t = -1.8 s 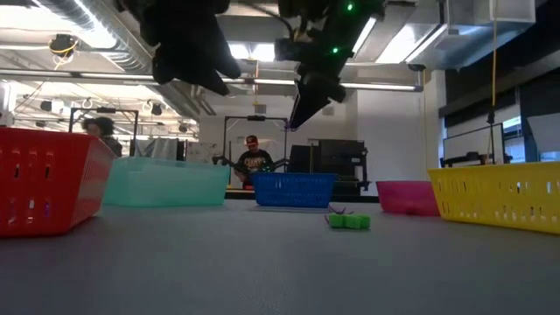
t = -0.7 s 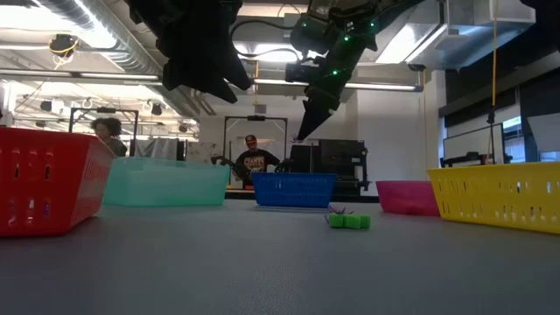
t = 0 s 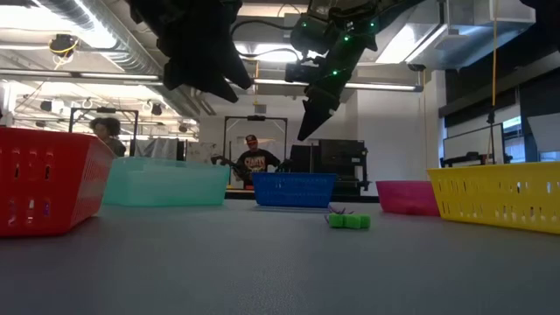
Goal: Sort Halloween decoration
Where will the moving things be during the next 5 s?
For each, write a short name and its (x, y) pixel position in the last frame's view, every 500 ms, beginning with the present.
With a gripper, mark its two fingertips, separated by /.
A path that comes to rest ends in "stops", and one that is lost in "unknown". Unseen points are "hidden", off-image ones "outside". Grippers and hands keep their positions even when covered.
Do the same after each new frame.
small green toy: (349, 221) (349, 221) (349, 221) (349, 221) (349, 221) (349, 221) (349, 221) (349, 221) (348, 216) (347, 191) (347, 166)
robot's left gripper: (238, 101)/(247, 87) (276, 51)/(283, 29) (315, 38)/(323, 14) (340, 101)/(352, 86) (352, 170)/(365, 164) (335, 206)/(344, 207) (334, 228)/(343, 232) (336, 224)/(345, 228) (338, 225)/(343, 227) (339, 226)/(341, 227) (341, 201)/(343, 201)
robot's right gripper: (299, 139)/(300, 136) (308, 91)/(308, 92) (346, 49)/(341, 51) (387, 56)/(377, 56) (411, 106)/(401, 102) (398, 106)/(389, 103) stops

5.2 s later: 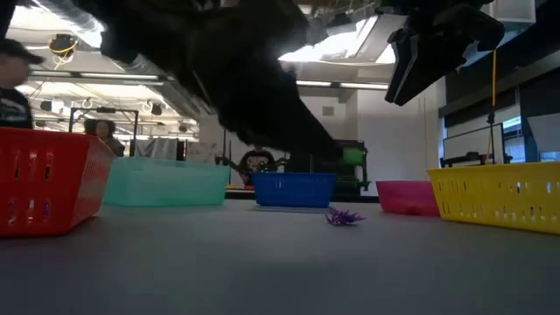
small green toy: (347, 156) (260, 94) (183, 111) (158, 138) hidden hidden hidden hidden hidden hidden hidden
robot's left gripper: (337, 160)/(338, 159) (251, 88)/(251, 87) (187, 100)/(187, 100) (145, 139)/(145, 139) (163, 135)/(165, 138) (215, 115)/(221, 111) stops
robot's right gripper: (395, 105)/(387, 102) (389, 101)/(382, 99) (387, 100)/(380, 98) (386, 99)/(379, 98) (367, 83)/(362, 85) (355, 123)/(346, 124) (338, 167)/(329, 164) (335, 187)/(325, 181) (345, 220)/(336, 207) (360, 227)/(349, 216) (366, 231)/(354, 220)

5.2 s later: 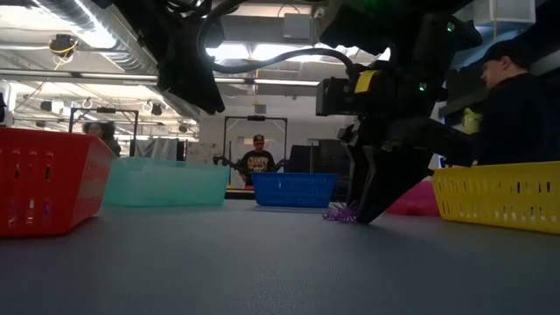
spiky purple toy spider: (343, 214) (341, 213) (341, 211) (332, 192) (321, 169) (310, 153) (308, 158) (301, 159) hidden hidden hidden
robot's right gripper: (368, 231)/(356, 221) (357, 227)/(352, 224) (353, 225)/(353, 225) (352, 223)/(351, 223) (328, 181)/(328, 181) (315, 160)/(315, 160) (316, 163)/(316, 163) (304, 160)/(304, 160) (298, 158)/(298, 157) (298, 160)/(298, 156) (299, 138)/(294, 142)

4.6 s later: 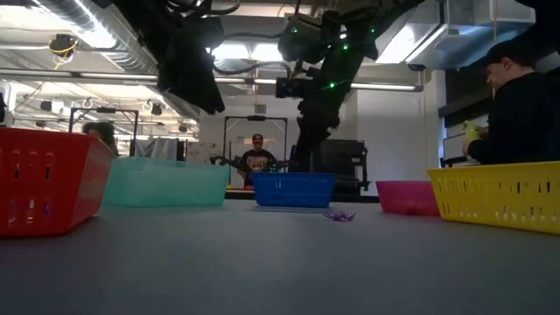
purple toy spider: (339, 216) (339, 216) (339, 216) (339, 216) (339, 216) (337, 216) (336, 216) (336, 214) (333, 189) (326, 141) (314, 76)
robot's left gripper: (215, 114)/(222, 111) (216, 113)/(223, 110) (218, 112)/(225, 109) (218, 112)/(225, 108) (218, 113)/(225, 109) (218, 112)/(225, 109) (218, 112)/(225, 109) (218, 112)/(225, 109) (217, 110)/(223, 106) (201, 82)/(204, 73) (173, 62)/(170, 52)
robot's right gripper: (295, 161)/(296, 158) (310, 142)/(304, 146) (341, 178)/(331, 180) (338, 204)/(330, 202) (351, 223)/(333, 219) (351, 224)/(338, 221) (347, 224)/(340, 222) (342, 223)/(341, 223) (341, 221)/(341, 221) (330, 148)/(330, 148) (322, 78)/(322, 78)

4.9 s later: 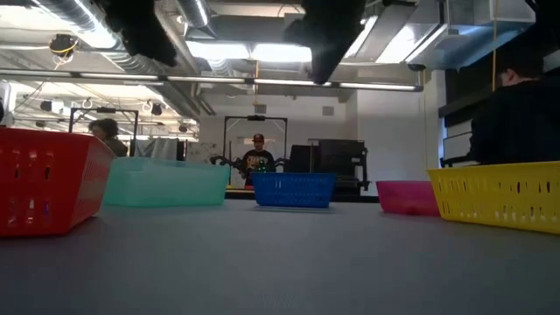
purple toy spider: (316, 76) (309, 78) (297, 109) (283, 149) (283, 167) hidden hidden hidden hidden hidden hidden
robot's left gripper: (177, 67)/(176, 58) (159, 51)/(153, 41) (148, 80)/(141, 71) (141, 82)/(135, 75) (143, 86)/(138, 81) (142, 92)/(138, 88) (141, 95)/(137, 92) (134, 96)/(123, 90) (132, 98)/(121, 92) (138, 100)/(131, 95) (139, 101)/(133, 96)
robot's right gripper: (318, 87)/(318, 87) (322, 84)/(322, 84) (283, 110)/(283, 110) (285, 151)/(285, 151) (285, 169)/(285, 169) (296, 166)/(296, 164) (310, 98)/(310, 100) (371, 55)/(368, 60) (428, 67)/(424, 73) (462, 44)/(455, 52) (442, 69)/(436, 76)

